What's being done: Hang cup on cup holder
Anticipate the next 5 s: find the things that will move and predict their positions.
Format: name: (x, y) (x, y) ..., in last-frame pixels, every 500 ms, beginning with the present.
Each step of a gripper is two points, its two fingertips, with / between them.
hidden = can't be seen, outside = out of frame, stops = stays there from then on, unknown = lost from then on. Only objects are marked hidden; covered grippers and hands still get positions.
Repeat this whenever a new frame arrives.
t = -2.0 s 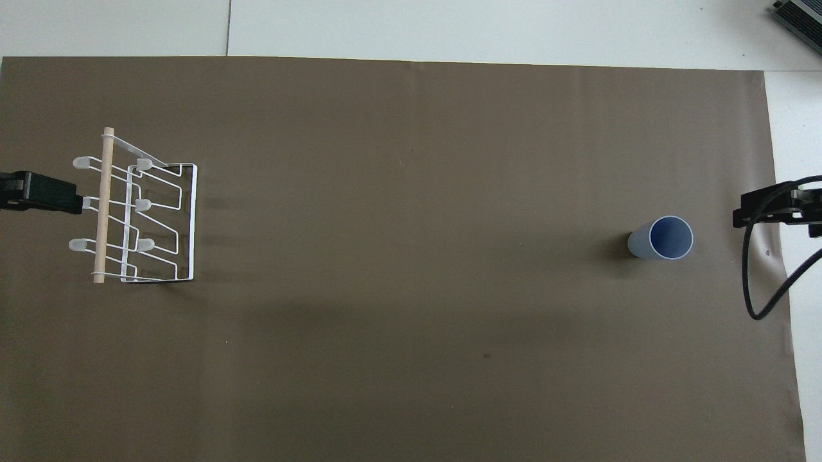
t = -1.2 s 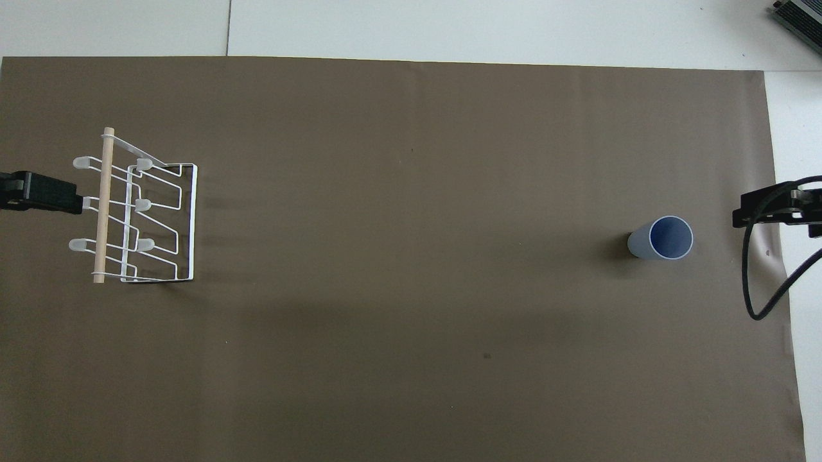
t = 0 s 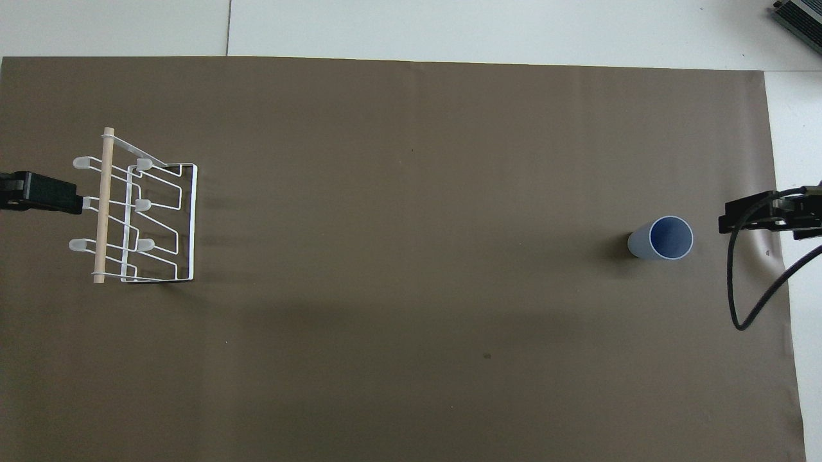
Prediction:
light blue cup: (660, 239) (660, 239) (660, 239) (660, 239) (660, 239) (660, 240) (658, 245) (638, 246) (587, 242) (545, 237) (423, 214)
robot's left gripper: (75, 205)/outside (75, 205)/outside (75, 205)/outside (75, 205)/outside (75, 205)/outside (75, 205)/outside (75, 205)/outside (87, 213)/(11, 211) (115, 237)/(47, 238) (159, 229)/(105, 256) (185, 196)/(163, 262)
robot's right gripper: (792, 230)/(722, 224) (734, 240)/(674, 236) (705, 247)/(651, 244) (677, 243)/(628, 243) (667, 248)/(622, 248) (648, 250)/(632, 250) (641, 249)/(638, 249) (630, 246)/(628, 246) (576, 245)/(574, 245) (503, 233)/(502, 234) (433, 217)/(432, 217)

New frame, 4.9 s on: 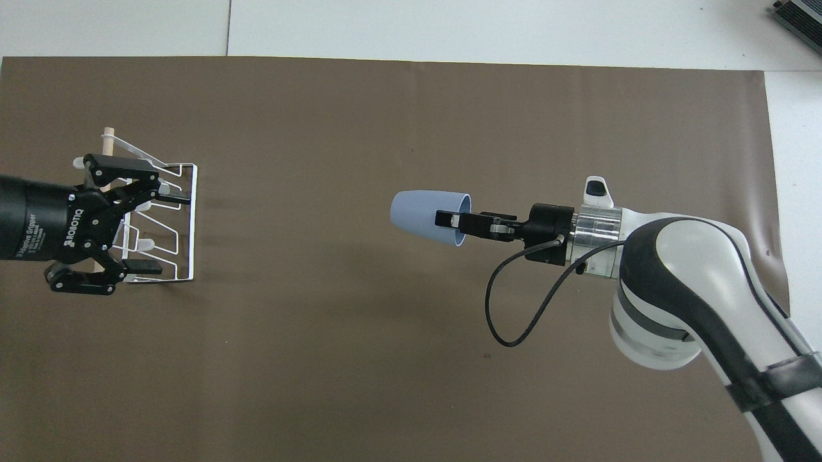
light blue cup: (430, 216) (368, 204) (310, 199) (280, 211) (281, 209) (289, 203) (290, 201) (287, 205) (291, 202) stops
robot's left gripper: (184, 201)/(157, 264) (214, 181)/(216, 252) (251, 184)/(256, 254) (232, 152)/(245, 224) (241, 143)/(248, 216) (254, 156)/(256, 206) (254, 156)/(255, 203) (257, 143)/(256, 216) (272, 157)/(270, 214) stops
robot's right gripper: (440, 220)/(438, 220) (372, 206)/(370, 206) (303, 204)/(301, 203) (280, 217)/(277, 217) (281, 216)/(279, 215) (290, 208)/(287, 208) (290, 208)/(288, 207) (287, 211)/(284, 211) (291, 206)/(289, 206) (292, 207)/(289, 206) (303, 210)/(282, 204)

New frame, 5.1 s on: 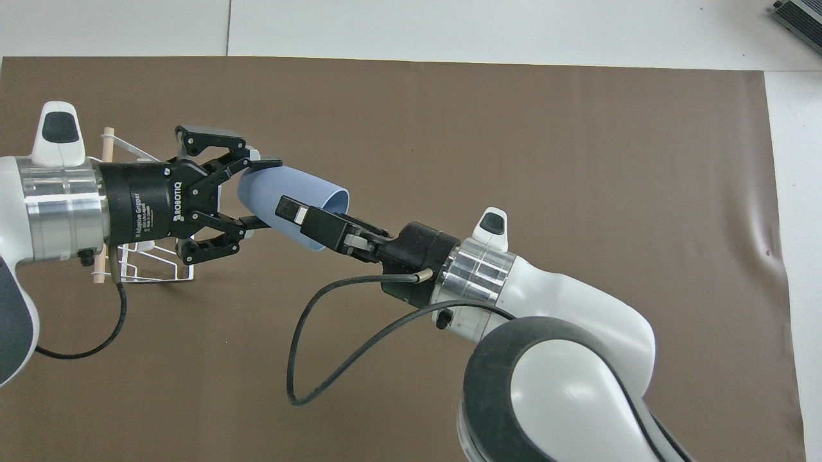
light blue cup: (294, 205) (256, 210) (182, 209) (135, 192) (117, 154) (131, 148) (137, 148) (136, 152) (136, 158) (159, 175) (167, 178)
robot's left gripper: (275, 162)/(271, 215) (250, 167)/(235, 212) (185, 168)/(150, 198) (141, 160)/(96, 169) (128, 127)/(84, 132) (143, 121)/(102, 126) (147, 124)/(106, 130) (145, 130)/(105, 136) (144, 135)/(104, 140) (155, 149)/(102, 154) (123, 191)/(61, 192)
robot's right gripper: (308, 211)/(282, 203) (321, 216)/(280, 207) (358, 183)/(302, 201) (425, 172)/(377, 208) (534, 189)/(492, 231) (667, 200)/(609, 225) (743, 221)/(678, 221) (757, 222)/(691, 220) (761, 223)/(696, 220) (759, 222)/(694, 220) (767, 222)/(700, 220)

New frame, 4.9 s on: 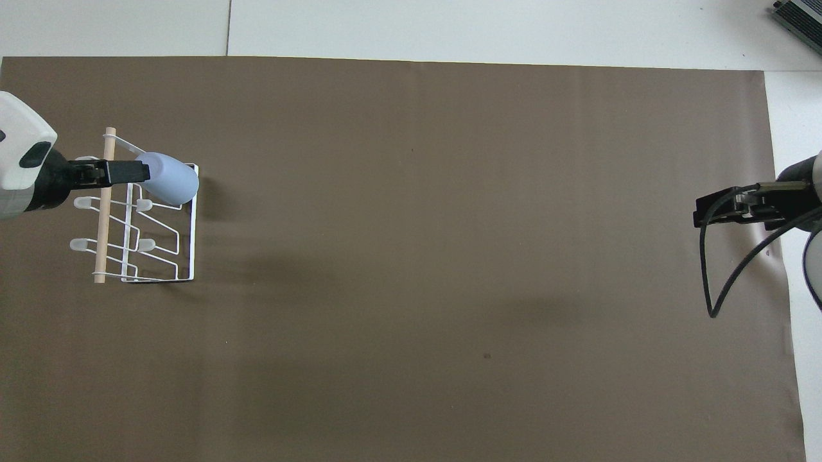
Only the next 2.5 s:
robot's left gripper: (137, 181)/(79, 184) (96, 216)/(25, 214) (82, 214)/(8, 214) (88, 205)/(15, 207) (97, 210)/(25, 211) (96, 212)/(23, 213)

